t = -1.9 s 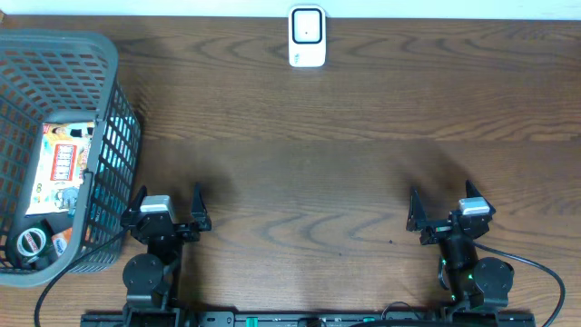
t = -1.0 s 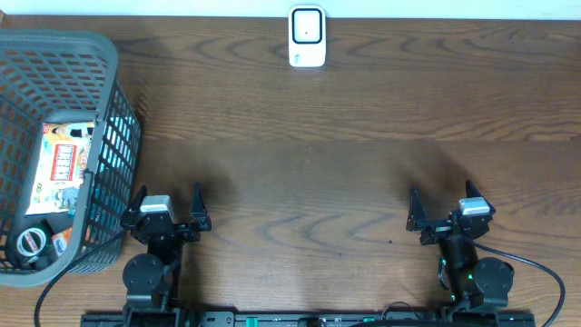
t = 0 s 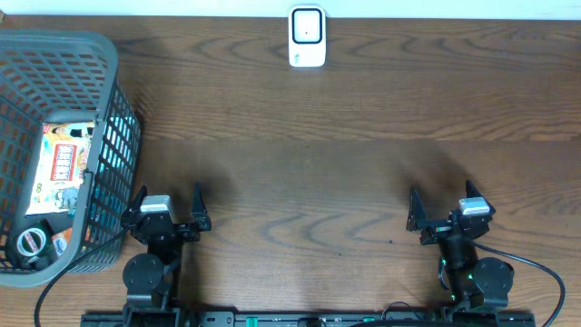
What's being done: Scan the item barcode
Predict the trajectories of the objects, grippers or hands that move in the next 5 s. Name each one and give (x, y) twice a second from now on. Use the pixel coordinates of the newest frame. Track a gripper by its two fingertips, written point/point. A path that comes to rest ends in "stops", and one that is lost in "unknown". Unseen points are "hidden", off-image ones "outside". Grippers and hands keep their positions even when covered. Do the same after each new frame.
robot's left gripper: (146, 187)/(195, 184) (146, 187)/(195, 184) (146, 187)/(195, 184) (146, 187)/(195, 184) (146, 187)/(195, 184) (157, 186)/(204, 186) (165, 163)/(213, 169) (125, 123)/(185, 121) (91, 128)/(148, 106) outside/(4, 152) (24, 255)/(15, 205)

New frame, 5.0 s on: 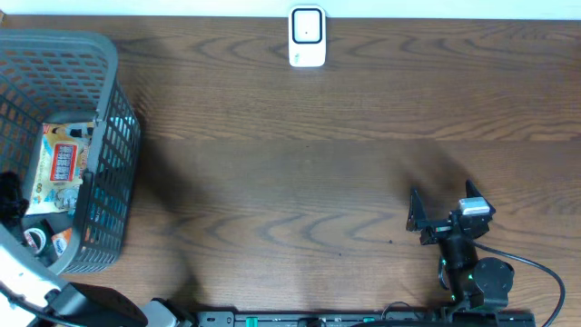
small orange tissue pack: (68, 240) (68, 242) hidden hidden hidden (15, 153) (74, 130) (192, 152) (263, 168) stops
robot's left gripper: (24, 255)/(15, 205) (61, 260)/(43, 219) (79, 266)/(64, 228) (79, 257)/(73, 238) (63, 248)/(60, 234) (17, 208)/(11, 191) (75, 117)/(81, 103) (246, 134)/(261, 129) (249, 158)/(271, 163) (237, 144)/(277, 157) (65, 119)/(112, 80)

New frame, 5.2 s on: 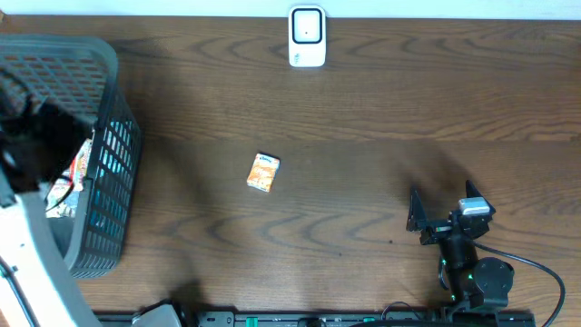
teal mouthwash bottle: (90, 209) (92, 209) (94, 209) (96, 209) (96, 209) (95, 205) (68, 167) (117, 127) (218, 105) (277, 136) (290, 147)
robot's left gripper: (40, 181)/(72, 131) (63, 214)/(83, 163) (85, 229)/(101, 183) (92, 232)/(110, 188) (92, 220)/(104, 190) (92, 216)/(104, 192) (50, 181)/(63, 152) (62, 134)/(80, 105) (201, 107)/(226, 91) (264, 135)/(289, 128) (272, 134)/(297, 138)

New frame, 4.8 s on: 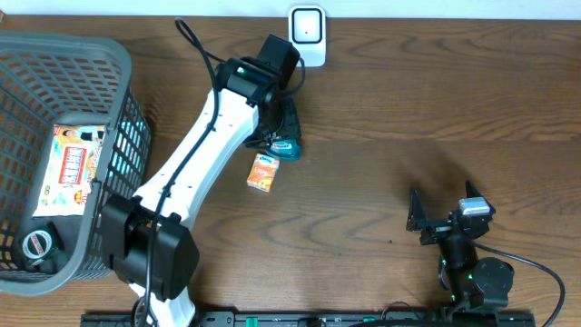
teal mouthwash bottle: (284, 144) (299, 152) (301, 157) stops
robot's left gripper: (266, 135)/(291, 131) (285, 135)/(307, 146) (292, 143)/(310, 158) (290, 141)/(313, 166) (274, 96)/(313, 126) (23, 120)/(73, 76) (13, 203)/(31, 151) (62, 217)/(76, 174) (66, 221)/(78, 180) (81, 182)/(82, 181) (39, 165)/(40, 164)

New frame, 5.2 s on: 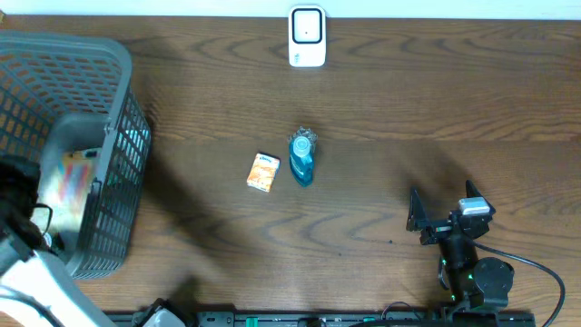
yellow and white snack bag: (74, 191) (90, 204) (90, 204) (81, 199) (53, 180) (31, 122) (177, 86) (334, 73) (377, 122) (364, 144) (373, 157)
robot's left gripper: (17, 159)/(17, 157) (5, 186)/(18, 148) (52, 210)/(77, 181) (82, 206)/(85, 204) (61, 195)/(63, 193) outside (159, 59)/(161, 59) (348, 67)/(349, 68) (368, 124)/(370, 124) (353, 146)/(355, 146) (364, 157)/(366, 157)

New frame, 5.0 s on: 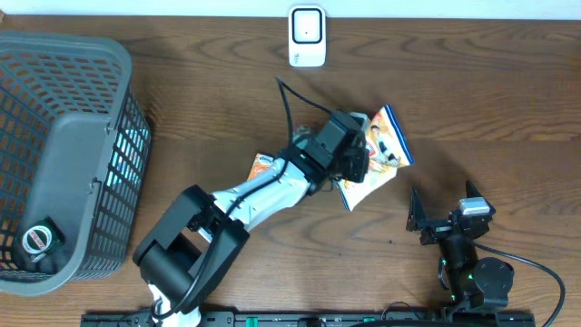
yellow and white snack bag: (373, 157) (384, 172) stops
pale green packet: hidden hidden hidden hidden hidden hidden hidden hidden (108, 172) (98, 179) (95, 177)
robot's left gripper: (364, 157)/(366, 157) (366, 153)/(394, 166) (328, 66)/(373, 80) (98, 62)/(161, 46) (0, 148)/(49, 108) (70, 168)/(114, 146) (99, 169)/(139, 154) (109, 165)/(146, 154) (80, 184)/(116, 159) (66, 186)/(100, 156) (80, 186)/(107, 152)

